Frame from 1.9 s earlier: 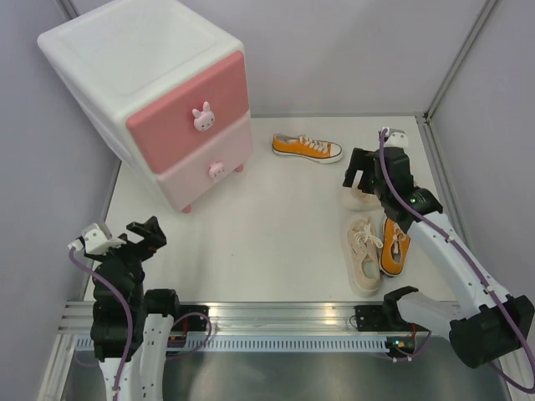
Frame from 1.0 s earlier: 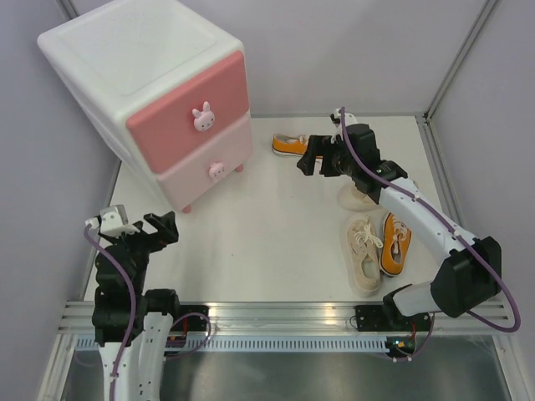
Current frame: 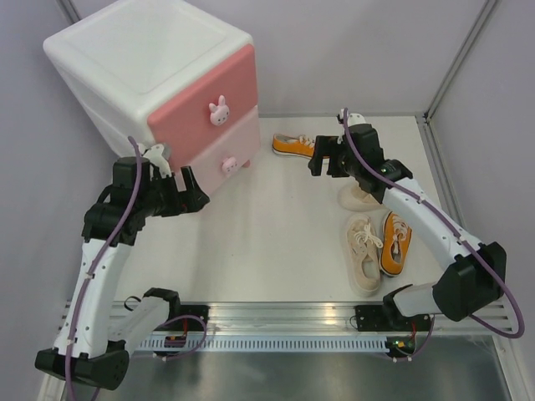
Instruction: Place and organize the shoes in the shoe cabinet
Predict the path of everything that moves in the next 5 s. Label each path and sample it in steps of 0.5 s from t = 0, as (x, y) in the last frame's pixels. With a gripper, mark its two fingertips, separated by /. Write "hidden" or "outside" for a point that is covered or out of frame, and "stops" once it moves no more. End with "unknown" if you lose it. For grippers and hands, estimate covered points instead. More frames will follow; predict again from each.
light pink drawer: (191, 141) (191, 141) (191, 141) (191, 141) (191, 141) (193, 142) (200, 146) (210, 153) (228, 164) (240, 172) (245, 176)
robot's left gripper: (179, 203)/(207, 199) (182, 206)/(211, 208) (221, 182)/(249, 195) (227, 160)/(254, 174) (231, 157)/(257, 171) (225, 164)/(250, 179) (233, 175)/(252, 188) (245, 184)/(263, 197) (266, 199)/(284, 214) (282, 216)/(302, 235) (284, 218)/(307, 240)
robot's right gripper: (310, 165)/(338, 164) (312, 165)/(339, 164) (320, 166)/(348, 164) (325, 166)/(354, 165) (327, 169)/(356, 168) (328, 173)/(357, 171) (328, 174)/(357, 171) (330, 173)/(359, 171) (336, 176)/(366, 174) (341, 178)/(371, 177) (342, 178)/(373, 177)

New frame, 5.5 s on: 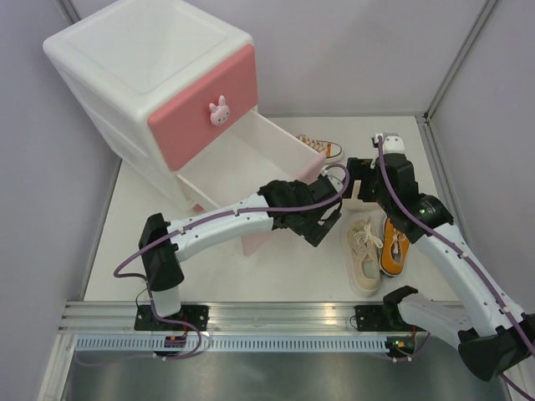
beige lace-up shoe: (363, 254) (363, 254) (363, 254) (363, 254) (363, 254) (363, 254) (363, 254) (364, 254) (364, 258) (361, 205) (343, 141)
robot's left gripper: (288, 216)/(314, 236) (292, 212)/(319, 230) (306, 205)/(334, 223) (310, 185)/(340, 205) (265, 150)/(300, 160) (253, 147)/(288, 155) (251, 145)/(285, 153) (251, 145)/(285, 153) (251, 146)/(285, 154) (251, 145)/(285, 154) (241, 126)/(277, 130)
robot's right gripper: (344, 182)/(375, 182) (349, 181)/(380, 183) (356, 183)/(388, 187) (366, 193)/(397, 199) (356, 227)/(383, 229) (351, 261)/(369, 263) (350, 266)/(361, 267) (350, 276)/(362, 278) (353, 287)/(353, 287) (348, 239)/(348, 239) (335, 158)/(335, 158)

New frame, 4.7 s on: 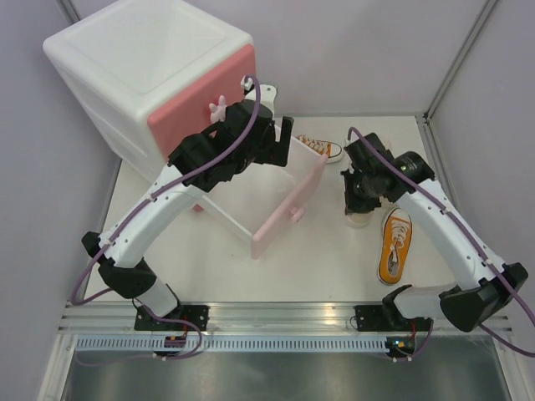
beige lace-up shoe: (360, 184) (334, 120) (270, 147) (257, 171) (246, 188) (241, 192) stops
robot's left gripper: (249, 141)/(284, 148) (234, 120)/(271, 124) (201, 111)/(240, 111) (201, 116)/(240, 117) (198, 117)/(238, 119) (202, 126)/(240, 129) (199, 130)/(238, 133) (197, 123)/(236, 126) (200, 106)/(239, 106) (199, 120)/(238, 121) (188, 151)/(225, 154)
robot's right gripper: (347, 213)/(347, 213) (318, 152)/(318, 152) (259, 178)/(259, 178) (256, 208)/(256, 208) (250, 219)/(250, 219) (254, 215)/(254, 215) (251, 217)/(253, 210) (236, 205)/(244, 185) (274, 169)/(290, 148) (347, 170)/(372, 158) (385, 190)/(408, 184)

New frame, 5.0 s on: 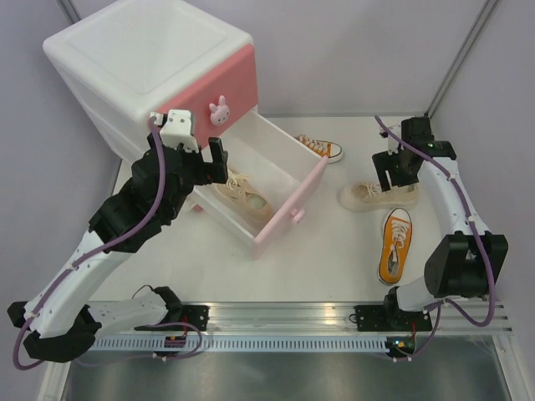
beige lace-up shoe: (379, 195) (379, 195) (380, 197) (382, 193) (386, 177) (384, 175) (381, 176) (389, 140) (341, 96) (267, 134) (264, 163)
robot's left gripper: (188, 149)/(225, 152) (182, 164)/(219, 169) (186, 167)/(222, 172) (188, 165)/(224, 171) (192, 163)/(228, 169) (194, 163)/(230, 170) (194, 163)/(230, 169) (201, 160)/(237, 167) (206, 157)/(241, 163) (203, 156)/(238, 163) (198, 156)/(234, 162)
robot's right gripper: (383, 189)/(407, 183) (381, 193)/(402, 186) (376, 210)/(393, 204) (384, 201)/(384, 201) (376, 177)/(381, 178) (370, 186)/(380, 186) (371, 189)/(371, 189) (381, 158)/(381, 158) (335, 117)/(335, 117) (260, 152)/(260, 152) (261, 181)/(261, 181)

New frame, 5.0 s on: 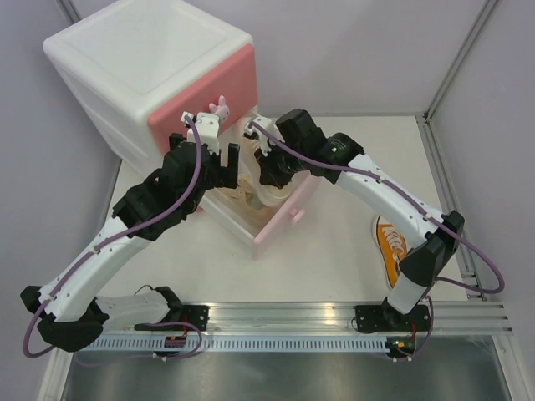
light pink drawer: (253, 181) (253, 181) (253, 181) (253, 181) (253, 181) (253, 181) (253, 181) (253, 181) (253, 181) (253, 181) (238, 171)
beige lace-up shoe: (242, 195) (242, 195) (242, 195) (242, 195) (242, 195) (242, 195) (242, 195) (242, 195) (242, 195) (242, 195) (227, 186)
robot's right gripper: (261, 181)/(261, 181) (268, 184)/(268, 184) (270, 179)/(270, 179) (277, 188)/(277, 188) (276, 187)/(276, 187) (275, 187)/(275, 187) (268, 186)/(275, 175) (271, 163)/(289, 146) (313, 208)/(335, 192) (294, 227)/(311, 212) (275, 203)/(292, 187)

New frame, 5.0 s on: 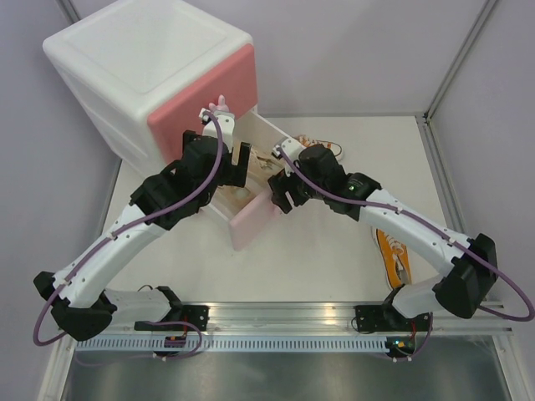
light pink drawer: (237, 171) (217, 158) (197, 146) (188, 141) stops
dark pink drawer: (171, 89) (171, 89) (169, 89) (166, 89) (166, 89) (166, 89) (166, 89) (166, 89) (175, 92) (196, 107) (198, 109)
beige lace-up shoe: (256, 160) (237, 146) (221, 133) hidden hidden hidden hidden hidden hidden hidden hidden
robot's left gripper: (205, 156)/(240, 163) (200, 155)/(236, 161) (189, 158)/(226, 163) (190, 160)/(227, 166) (202, 132)/(239, 134) (200, 111)/(237, 109) (206, 107)/(241, 109) (212, 108)/(243, 114) (224, 112)/(250, 120) (244, 132)/(276, 146) (248, 126)/(282, 142)
robot's right gripper: (273, 200)/(291, 184) (258, 181)/(276, 167) (228, 158)/(246, 148) (221, 156)/(238, 147) (259, 138)/(283, 130) (297, 150)/(327, 142) (299, 157)/(328, 147) stops

